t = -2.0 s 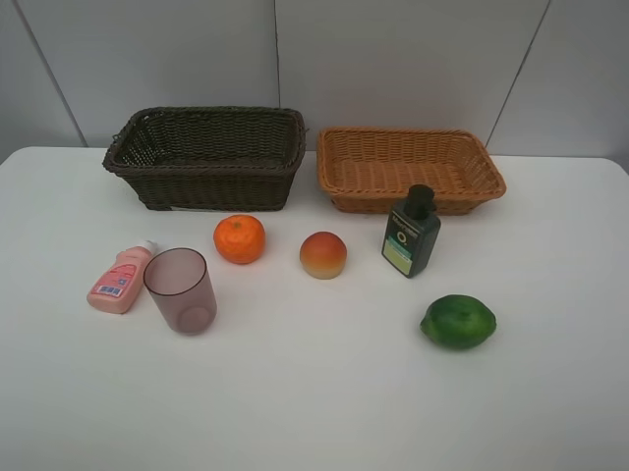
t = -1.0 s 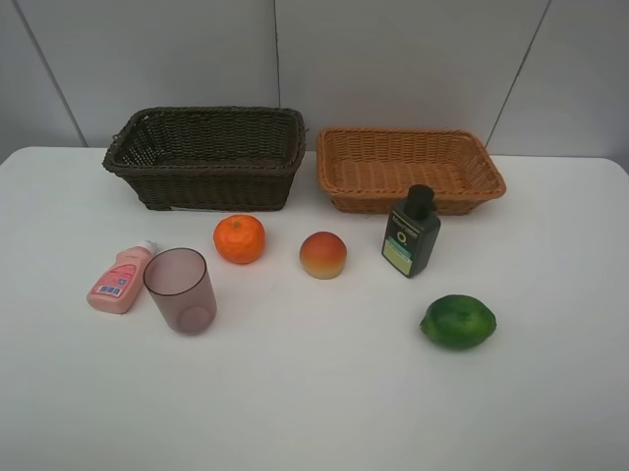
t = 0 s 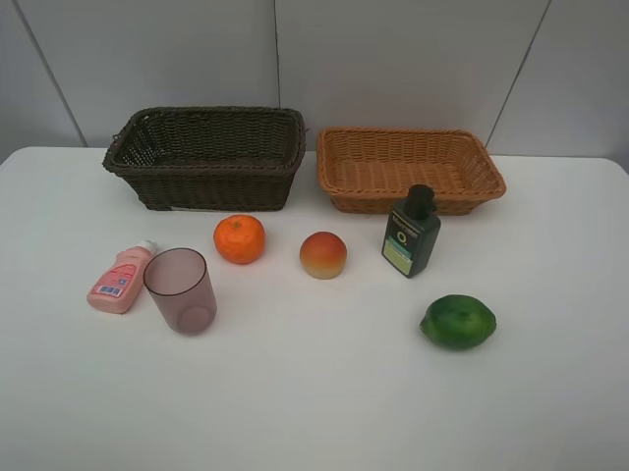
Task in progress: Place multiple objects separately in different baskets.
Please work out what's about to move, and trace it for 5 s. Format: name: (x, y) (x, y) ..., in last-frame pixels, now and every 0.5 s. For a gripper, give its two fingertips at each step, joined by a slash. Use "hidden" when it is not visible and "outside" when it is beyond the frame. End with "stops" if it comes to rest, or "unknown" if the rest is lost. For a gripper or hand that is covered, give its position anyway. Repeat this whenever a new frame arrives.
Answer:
black robot gripper: outside outside outside outside outside outside outside (410, 192)/(468, 161) (404, 215)/(461, 183) (393, 233)/(448, 201) (389, 245)/(444, 211)

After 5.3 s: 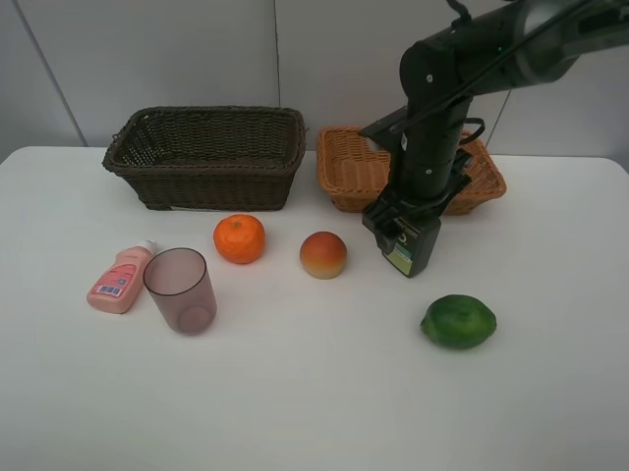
dark bottle with green label: (412, 234) (412, 234) (412, 233) (413, 232) (429, 207) (389, 135) (335, 73) (252, 78) (241, 103) (245, 131) (241, 154)
black robot gripper: (387, 251)/(441, 217) (396, 248)/(428, 227) (403, 243)/(422, 231) (404, 241)/(423, 229) (419, 216)/(438, 204) (377, 141)/(398, 132) (322, 77)/(345, 71) (240, 80)/(262, 76) (229, 109)/(249, 103) (233, 134)/(254, 127) (225, 139)/(264, 124)

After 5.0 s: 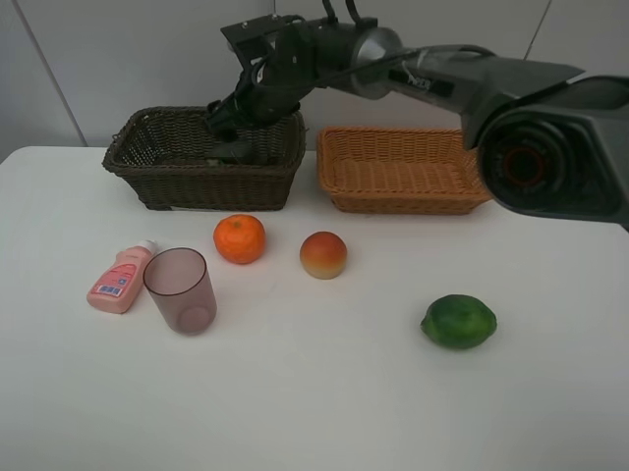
black robot gripper: (225, 139)/(263, 124) (225, 139)/(266, 123) (226, 90)/(280, 70) (270, 101)/(325, 85) (341, 153)/(391, 144) (412, 205)/(457, 203) (458, 284)/(465, 241) (474, 327)/(455, 257) (466, 346)/(452, 281) (464, 356)/(449, 294) (464, 360)/(449, 301)

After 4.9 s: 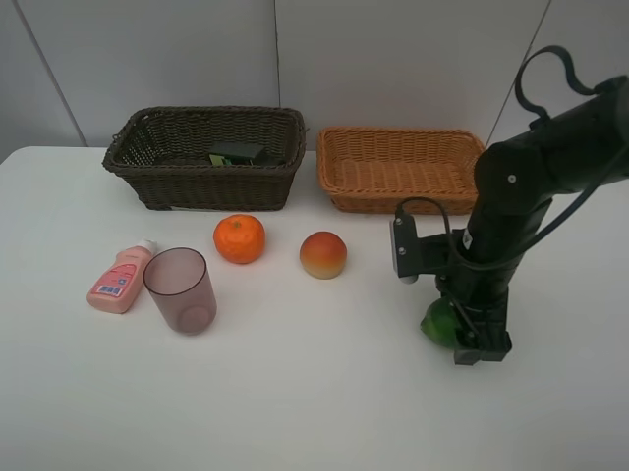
green lime: (458, 321) (461, 324) (460, 322) (458, 319) (446, 301) (454, 243) (472, 170) (461, 150) (450, 147) (443, 161) (444, 162)
black robot gripper: (463, 361)/(448, 299) (466, 355)/(453, 307) (464, 350)/(452, 305) (462, 347)/(450, 302) (445, 331)/(445, 284) (442, 264)/(465, 229) (448, 177)/(493, 162) (441, 154)/(480, 146) (433, 149)/(467, 145) (429, 151)/(465, 147) (432, 128)/(475, 126)

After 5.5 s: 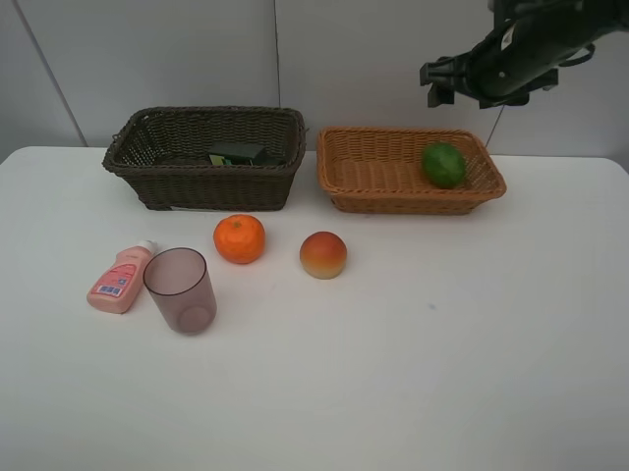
black robot gripper: (434, 105)/(486, 106) (399, 135)/(453, 119) (354, 161)/(410, 137) (328, 186)/(387, 160) (310, 223)/(373, 197) (292, 259)/(360, 233) (288, 270)/(354, 245) (290, 273)/(350, 248) (295, 271)/(346, 247) (299, 269)/(343, 247) (303, 267)/(341, 247)

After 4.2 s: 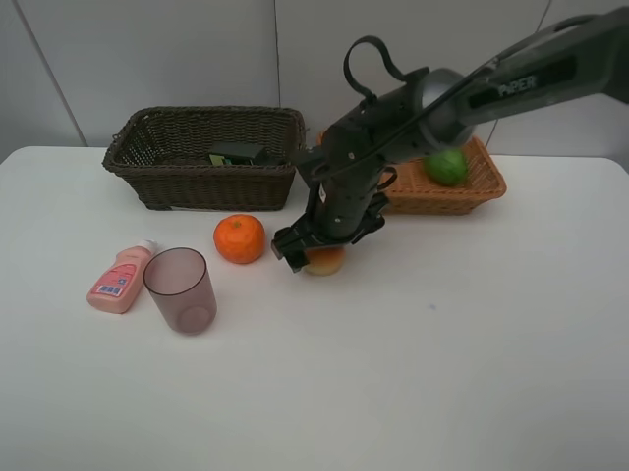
red-yellow peach: (321, 253) (322, 254) (322, 255) (322, 255) (329, 243) (336, 209) (368, 173) (416, 136) (432, 135) (415, 158) (397, 159)
black robot gripper: (297, 270)/(344, 246) (301, 268)/(342, 247) (304, 267)/(340, 247) (304, 267)/(340, 247) (309, 254)/(348, 235) (313, 219)/(357, 199) (345, 181)/(391, 163) (395, 141)/(438, 128) (413, 139)/(452, 129) (404, 153)/(452, 142) (401, 153)/(457, 140)

